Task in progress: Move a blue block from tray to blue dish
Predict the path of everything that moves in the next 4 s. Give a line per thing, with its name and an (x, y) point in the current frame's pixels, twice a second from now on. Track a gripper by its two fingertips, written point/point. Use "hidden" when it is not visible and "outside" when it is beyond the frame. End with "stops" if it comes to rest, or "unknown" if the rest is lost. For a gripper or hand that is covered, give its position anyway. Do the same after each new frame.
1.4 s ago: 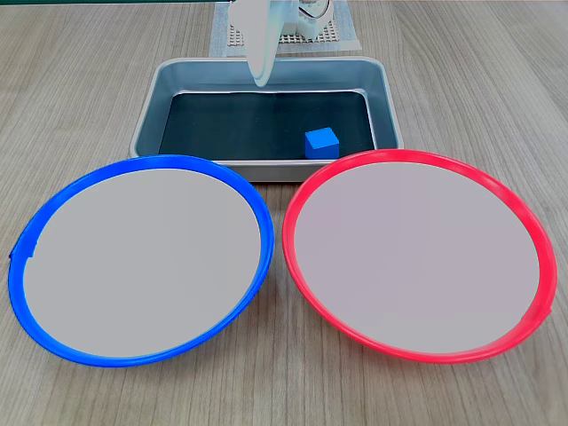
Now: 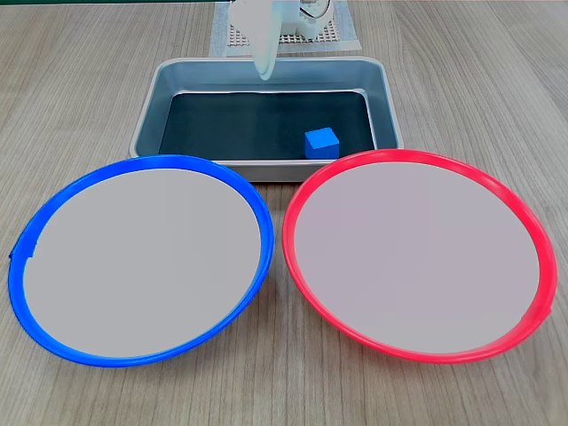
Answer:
blue block: (321, 144) (321, 144) (320, 145) (252, 102) (213, 128) (193, 199) (173, 271) (169, 285) (169, 285)
white robot gripper: (265, 80)/(262, 73) (297, 119)/(286, 101) (328, 159)/(310, 130) (258, 116)/(251, 88) (238, 97)/(236, 73) (251, 93)/(248, 77) (264, 89)/(260, 80) stops

